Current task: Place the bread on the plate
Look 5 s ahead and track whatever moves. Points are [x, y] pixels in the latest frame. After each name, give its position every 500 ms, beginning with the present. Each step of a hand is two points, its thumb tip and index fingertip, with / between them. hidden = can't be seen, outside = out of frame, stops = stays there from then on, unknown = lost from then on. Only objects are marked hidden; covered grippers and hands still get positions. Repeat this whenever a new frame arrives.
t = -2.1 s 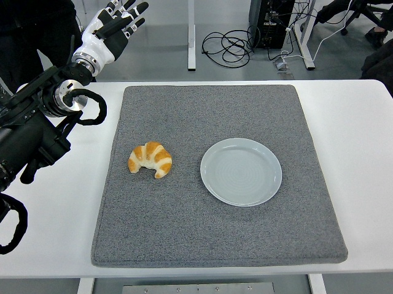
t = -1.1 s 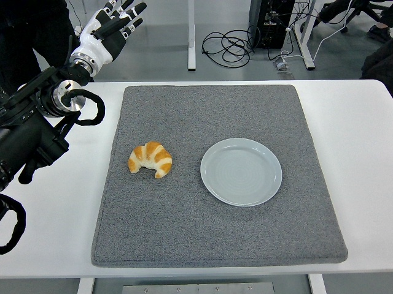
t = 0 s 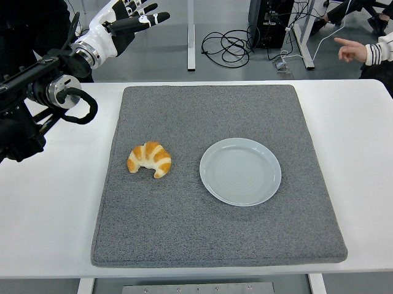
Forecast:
white and black robot hand: [169, 15]/[147, 0] [167, 48]/[162, 3] [144, 113]/[165, 46] [141, 155]/[172, 101] [142, 175]/[173, 126] [147, 176]/[176, 130] [152, 173]/[178, 128] [152, 171]/[178, 127] [156, 167]/[177, 138] [157, 169]/[174, 151] [158, 164]/[175, 149]
human hand: [340, 56]/[334, 39] [344, 90]/[336, 77] outside outside outside outside outside outside outside outside [375, 73]/[382, 83]

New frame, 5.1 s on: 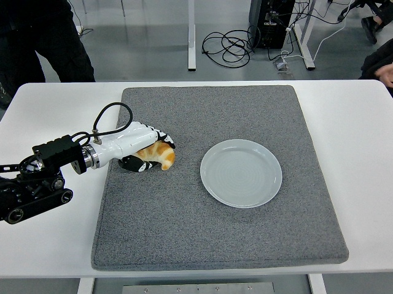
golden croissant: [154, 154] [156, 104] [151, 63] [150, 43] [206, 53] [267, 69] [296, 89] [293, 104] [273, 136] [247, 168] [239, 171]
white and black robot hand: [158, 162]/[175, 148] [161, 114]/[178, 98] [157, 75]/[176, 57] [156, 56]/[176, 37] [210, 65]/[231, 46] [268, 81]/[293, 63] [296, 100]/[324, 84] [293, 114]/[320, 100] [273, 143]/[298, 132] [246, 174]/[268, 165] [239, 176]/[260, 167]

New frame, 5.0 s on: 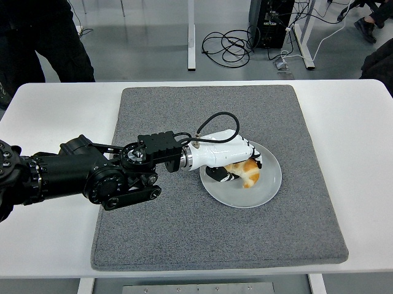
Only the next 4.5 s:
white and black robot hand: [239, 176]/[260, 167] [237, 179]/[257, 169] [235, 178]/[260, 163] [235, 181]/[274, 155] [246, 182]/[298, 148] [260, 155]/[309, 109] [262, 98]/[289, 37] [231, 48]/[221, 1] [199, 34]/[178, 2] [188, 29]/[163, 0]

